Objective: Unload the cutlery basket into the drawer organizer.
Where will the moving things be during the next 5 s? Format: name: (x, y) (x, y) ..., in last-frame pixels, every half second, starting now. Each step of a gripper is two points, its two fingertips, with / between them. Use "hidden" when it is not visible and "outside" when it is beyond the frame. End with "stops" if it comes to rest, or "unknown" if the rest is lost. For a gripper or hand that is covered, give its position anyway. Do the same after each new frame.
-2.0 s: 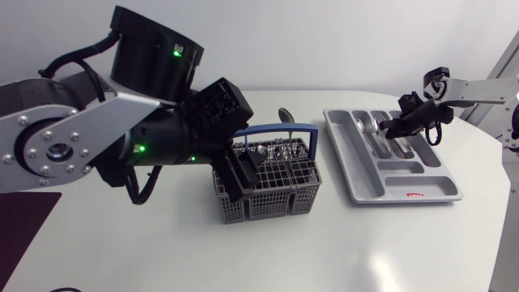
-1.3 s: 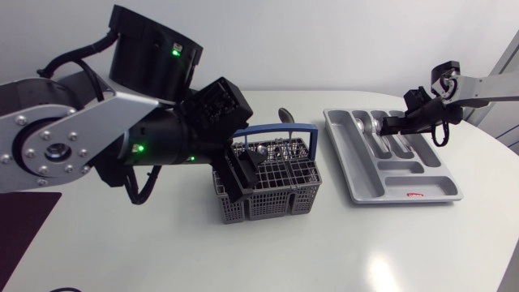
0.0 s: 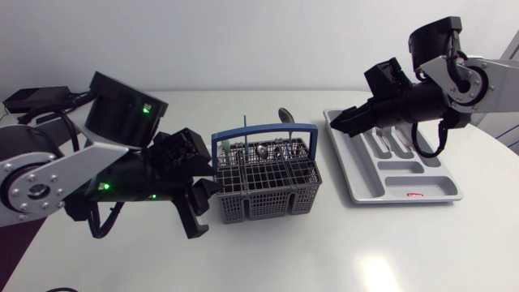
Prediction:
gray cutlery basket with blue handle: (267, 178) (264, 175) (256, 172) (250, 170) (250, 170) (252, 170) stops
blue chopstick: (247, 150) (247, 148) (246, 143) (245, 141) (247, 141) (256, 142) (267, 144) stops
large metal spoon: (289, 136) (290, 136) (290, 136) (289, 138) (290, 141) (293, 158) (293, 171) stops
blue chopstick: (285, 158) (285, 156) (281, 154) (277, 155) (276, 157) (271, 170) (268, 182) stops
robot's left gripper: (216, 180)/(225, 201) (238, 218)/(239, 224) (219, 194)/(221, 199) (203, 179)/(205, 183) (199, 180)/(201, 183) (207, 163)/(209, 166) (219, 151)/(222, 154) (203, 144)/(206, 148) (206, 151)/(209, 156) (201, 159)/(204, 163) (196, 157)/(199, 162)
robot's right gripper: (329, 127)/(345, 121) (314, 125)/(316, 125) (305, 143)/(306, 142) (313, 143)/(315, 143) (300, 138)/(301, 138) (292, 161)/(293, 161) (297, 177)/(298, 176) (324, 149)/(326, 148) (303, 135)/(311, 131) (275, 125)/(285, 120) (269, 127)/(276, 124)

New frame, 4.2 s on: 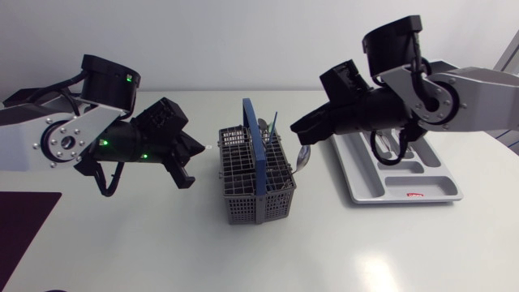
blue chopstick: (268, 144) (267, 145) (266, 145) (266, 141) (278, 120) (317, 111) (373, 123) (374, 155) (364, 166) (362, 169) (360, 172)
robot's right gripper: (289, 130)/(299, 124) (272, 124)/(282, 119) (269, 128)/(272, 126) (268, 128)/(268, 128) (278, 104)/(278, 104) (330, 73)/(330, 73) (379, 106)/(379, 106) (376, 142)/(376, 141) (360, 152)/(361, 152) (354, 150)/(355, 150) (347, 147)/(363, 145)

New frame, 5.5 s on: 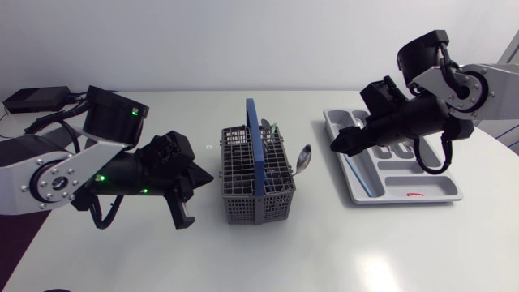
large metal spoon: (294, 172) (290, 172) (288, 172) (289, 174) (289, 174) (289, 174) (289, 174) (295, 162) (298, 151) (301, 139) (342, 98)
blue chopstick: (268, 182) (266, 182) (265, 183) (264, 183) (264, 183) (264, 183) (264, 183) (265, 171) (268, 180) (270, 182) (272, 184)
robot's right gripper: (330, 150)/(350, 144) (310, 159)/(331, 150) (293, 146)/(314, 137) (296, 144)/(320, 131) (304, 159)/(325, 143) (298, 165)/(310, 155) (305, 162)/(306, 162) (315, 141)/(315, 141) (319, 121)/(319, 121) (319, 110)/(319, 110) (377, 64)/(377, 64)

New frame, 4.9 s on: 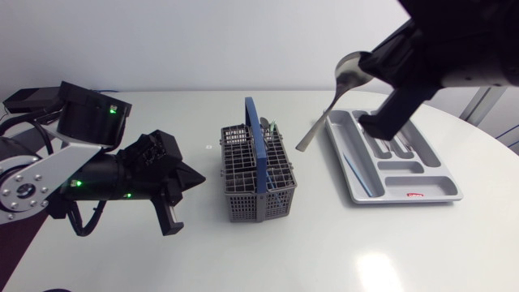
large metal spoon: (332, 97) (381, 102) (392, 118) (397, 114) (394, 118) (389, 124) (382, 114) (382, 115) (383, 122) (379, 124) (374, 127)
robot's right gripper: (363, 68)/(363, 68) (408, 79)/(408, 78) (414, 98)/(414, 98) (415, 93)/(415, 93) (409, 97)/(409, 97) (400, 105)/(400, 105) (391, 98)/(391, 98) (392, 98)/(392, 98) (396, 105)/(396, 105) (388, 100)/(389, 99) (372, 119)/(381, 108)

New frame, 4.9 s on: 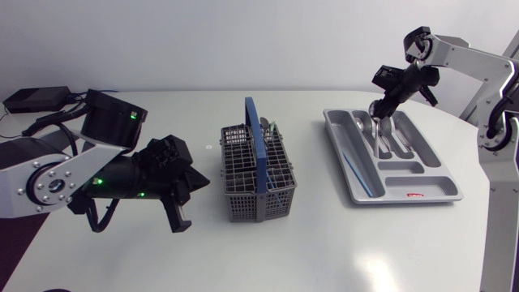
large metal spoon: (375, 126) (370, 132) (367, 135) hidden hidden hidden hidden hidden hidden hidden hidden
robot's left gripper: (208, 189)/(210, 194) (208, 189)/(210, 194) (210, 188)/(212, 193) (214, 187)/(216, 193) (216, 188)/(218, 194) (216, 188)/(218, 193) (216, 189)/(218, 194) stops
robot's right gripper: (374, 118)/(381, 109) (368, 117)/(385, 100) (335, 125)/(357, 101) (299, 160)/(317, 134) (278, 164)/(293, 140) (267, 174)/(277, 156) (265, 177)/(272, 164) (259, 174)/(264, 164) (257, 168)/(258, 167) (261, 161)/(261, 161) (263, 159)/(263, 159)

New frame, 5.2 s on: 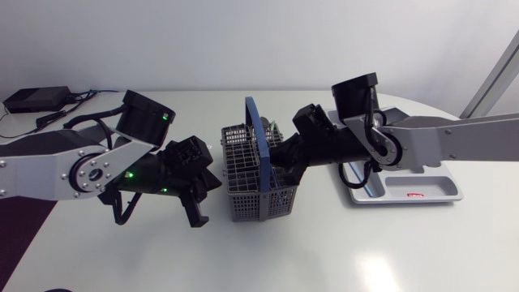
blue chopstick: (275, 178) (276, 163) (276, 149) (319, 104) (356, 134) (358, 153) (354, 167) stops
robot's left gripper: (220, 191)/(222, 196) (220, 191)/(222, 196) (221, 189)/(223, 195) (222, 187)/(224, 192) (222, 187)/(224, 192) (221, 185)/(223, 190) (220, 186)/(222, 191) (223, 227)/(224, 233) (233, 254)/(233, 261) (238, 229)/(239, 235) (227, 209)/(228, 214)
robot's right gripper: (263, 158)/(263, 158) (266, 156)/(266, 156) (266, 140)/(266, 139) (304, 83)/(305, 83) (360, 120)/(361, 119) (351, 140)/(351, 140) (348, 136)/(359, 135) (309, 122)/(325, 121) (281, 118)/(288, 118) (271, 126)/(272, 126) (281, 128)/(282, 129)

